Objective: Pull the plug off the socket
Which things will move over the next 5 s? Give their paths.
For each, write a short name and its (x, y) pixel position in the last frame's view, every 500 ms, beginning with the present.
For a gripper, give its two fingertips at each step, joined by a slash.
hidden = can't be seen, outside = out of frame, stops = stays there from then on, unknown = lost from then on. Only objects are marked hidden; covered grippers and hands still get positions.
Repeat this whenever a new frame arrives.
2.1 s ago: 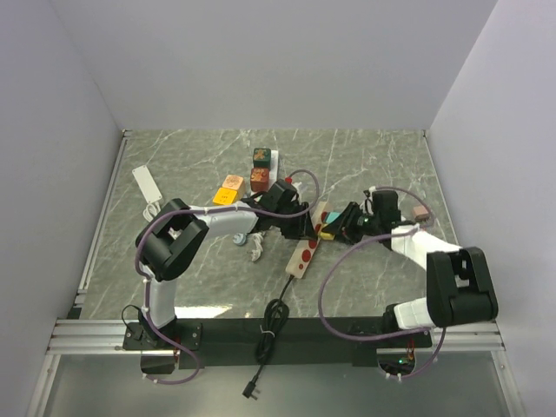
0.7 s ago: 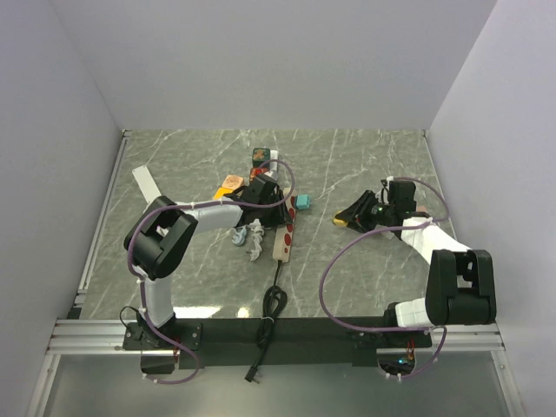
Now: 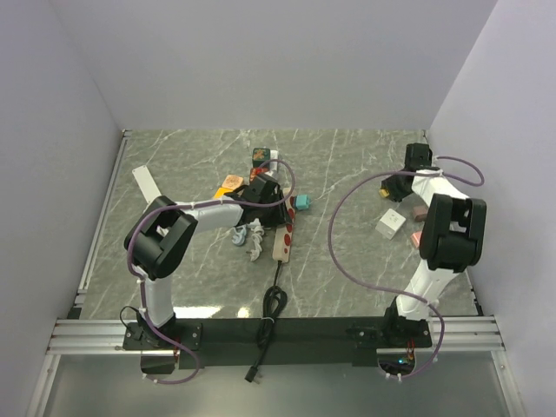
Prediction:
beige power strip with red sockets: (285, 225) (285, 225) (287, 227) (292, 230) (296, 232) (299, 229) (300, 233) (303, 234) (305, 236) (304, 237) (300, 237)
small yellow plug: (386, 192) (398, 207) (398, 207) hidden hidden (398, 207) hidden hidden hidden (398, 207) hidden
small teal plug: (302, 202) (302, 202) (306, 205) (311, 210) (316, 213) (320, 210) (323, 214) (327, 215) (329, 217) (328, 219) (328, 213)
robot's left gripper: (283, 225)/(291, 223) (283, 225)/(291, 224) (285, 226)/(294, 224) (291, 231)/(299, 230) (294, 233)/(302, 232) (297, 229)/(305, 228) (298, 235)/(306, 234) (302, 232)/(310, 231) (304, 238)/(312, 237) (304, 233)/(312, 232) (300, 241)/(309, 240)
robot's right gripper: (384, 190)/(387, 196) (393, 187)/(405, 208) (337, 168)/(353, 184) (307, 208)/(320, 218) (307, 211)/(312, 215) (315, 207)/(318, 211) (316, 214)/(321, 219) (323, 211)/(326, 216) (326, 217)/(330, 222) (325, 211)/(329, 216) (321, 220)/(325, 225)

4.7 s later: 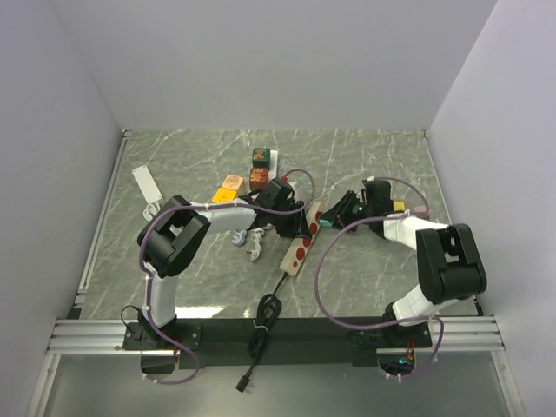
beige power strip with red sockets: (302, 238) (299, 236) (294, 231) (274, 216) (215, 204) (159, 195) (139, 177) (142, 180) stops
small teal plug: (327, 221) (328, 209) (342, 198) (370, 194) (383, 195) (384, 197) (384, 197) (384, 197) hidden (384, 197) (384, 197)
robot's left gripper: (301, 237)/(310, 236) (296, 236)/(305, 235) (291, 230)/(299, 228) (276, 221)/(285, 220) (210, 207)/(220, 203) (151, 198)/(161, 192) (135, 183)/(143, 178) (124, 181)/(148, 167) (175, 179)/(202, 165) (188, 203)/(214, 188) (189, 212)/(215, 197)
robot's right gripper: (321, 217)/(325, 222) (324, 205)/(327, 210) (339, 195)/(343, 200) (378, 181)/(382, 187) (376, 183)/(389, 202) (371, 169)/(387, 190) (334, 172)/(353, 190) (317, 180)/(338, 194) (271, 186)/(294, 188) (256, 202)/(274, 202) (253, 204)/(266, 204)

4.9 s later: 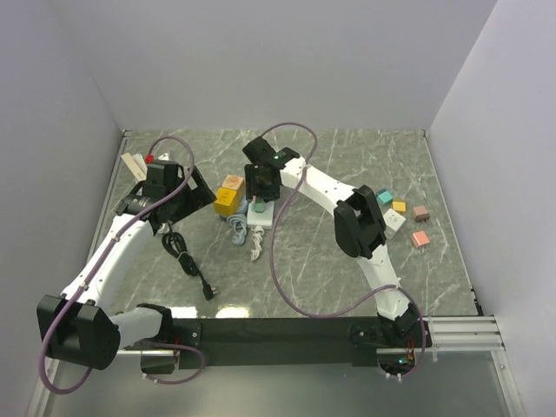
white power strip with pastel sockets: (263, 189) (277, 199) (288, 207) (288, 213) (286, 217) (287, 216) (275, 209) (275, 208) (275, 209) (276, 211) (275, 215)
small light green plug: (259, 204) (278, 215) (291, 225) (294, 232) (295, 237) (297, 237) (319, 224) (353, 208) (385, 195) (399, 189) (400, 189)
dark red cube plug: hidden (281, 193) (288, 198) (291, 205) (293, 209) (298, 209) (285, 202) (285, 202) (286, 202) (288, 205) (287, 208)
dark green cube plug: hidden (279, 170) (290, 175) (295, 181) (295, 185) (302, 187) (287, 179) (287, 179) (289, 179) (291, 181) (290, 185)
robot's left gripper: (189, 212)/(215, 197) (195, 213)/(220, 199) (231, 222)/(257, 214) (254, 235)/(279, 232) (266, 229)/(287, 226) (281, 225)/(290, 223) (268, 219)/(276, 216) (269, 218)/(277, 215) (269, 218)/(277, 216) (272, 220)/(280, 218) (269, 225)/(278, 223)
robot's right gripper: (251, 202)/(265, 201) (265, 209)/(273, 209) (294, 225)/(301, 228) (286, 233)/(292, 236) (288, 239)/(294, 242) (291, 236)/(296, 240) (314, 220)/(319, 224) (361, 183)/(367, 188) (384, 198)/(389, 203) (396, 188)/(401, 193) (402, 183)/(407, 188)

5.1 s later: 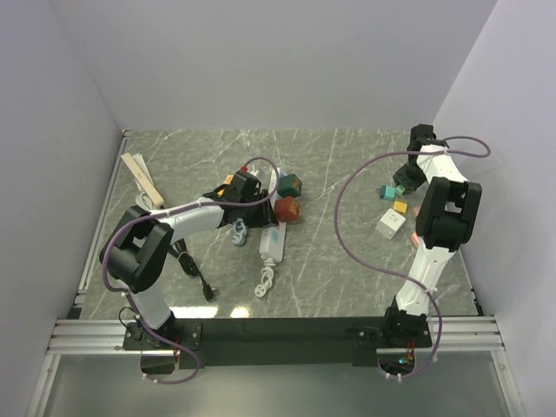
white power strip with pastel sockets: (275, 215) (275, 215) (275, 215) (275, 215) (276, 216) (281, 215) (287, 216) (289, 212) (288, 216) (284, 215) (283, 212)
dark red cube plug: (287, 209) (287, 209) (287, 209) (287, 210) (287, 210) (293, 210) (299, 210) (301, 206) (300, 211) (313, 196) (333, 199)
dark green cube plug: (289, 186) (289, 186) (289, 186) (289, 187) (290, 187) (296, 187) (303, 187) (304, 184) (303, 188) (298, 187) (297, 184)
robot's left gripper: (269, 225)/(278, 223) (269, 225)/(277, 223) (269, 225)/(278, 223) (269, 225)/(278, 224) (270, 226)/(278, 224) (277, 221)/(285, 219) (277, 227)/(285, 225) (281, 221)/(288, 219) (280, 228)/(288, 227) (276, 224)/(284, 222) (276, 222)/(283, 220)
robot's right gripper: (400, 189)/(405, 194) (393, 176)/(411, 193) (309, 192)/(327, 205) (282, 201)/(298, 213) (278, 210)/(290, 218) (290, 204)/(301, 214) (286, 212)/(298, 222) (293, 203)/(305, 213) (289, 213)/(301, 222) (306, 192)/(317, 202) (317, 203)/(329, 213)

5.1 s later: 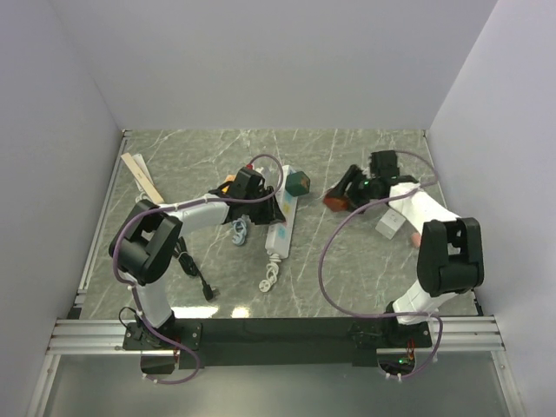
dark red cube plug: (336, 200) (379, 171) (380, 171) (379, 171) (373, 175) (371, 178) stops
robot's right gripper: (328, 196)/(340, 207) (373, 165)/(382, 180) (382, 156)/(390, 171) (382, 161)/(392, 181) (348, 149)/(365, 165) (298, 177)/(316, 189) (289, 181)/(304, 191) (287, 180)/(298, 189) (287, 182)/(297, 190) (289, 182)/(299, 190) (295, 184)/(304, 195)

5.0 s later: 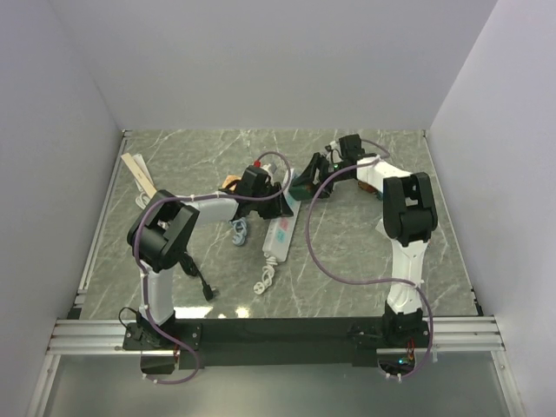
beige power strip with red sockets: (142, 181) (142, 181) (142, 181) (142, 181) (142, 181) (142, 181) (142, 181) (141, 181) (133, 187) (124, 202) (123, 204)
white power strip with pastel sockets: (283, 215) (281, 217) (274, 211) (252, 201) (219, 186) (189, 181) (166, 191) (163, 181) stops
dark green cube plug: (301, 189) (312, 187) (328, 172) (352, 162) (371, 158) (381, 156) (374, 159) (374, 159) hidden (374, 159) (374, 159)
round blue socket with yellow and peach cubes: (230, 198) (230, 198) (230, 198) (230, 198) (230, 198) (230, 198) (230, 198) (230, 198) (230, 198) (230, 198) (246, 203)
robot's left gripper: (283, 215)/(291, 213) (282, 217)/(290, 216) (271, 211)/(279, 209) (271, 212)/(278, 210) (258, 192)/(266, 189) (179, 191)/(187, 187) (164, 186)/(172, 181) (161, 182)/(169, 179) (149, 189)/(174, 176) (187, 175)/(189, 175) (230, 203)/(230, 203)
robot's right gripper: (295, 185)/(304, 195) (297, 185)/(306, 195) (322, 163)/(331, 174) (375, 135)/(382, 150) (378, 147)/(384, 162) (378, 149)/(385, 164) (378, 150)/(389, 171) (345, 131)/(364, 149) (276, 156)/(300, 166) (260, 177)/(285, 184) (271, 192)/(297, 199)

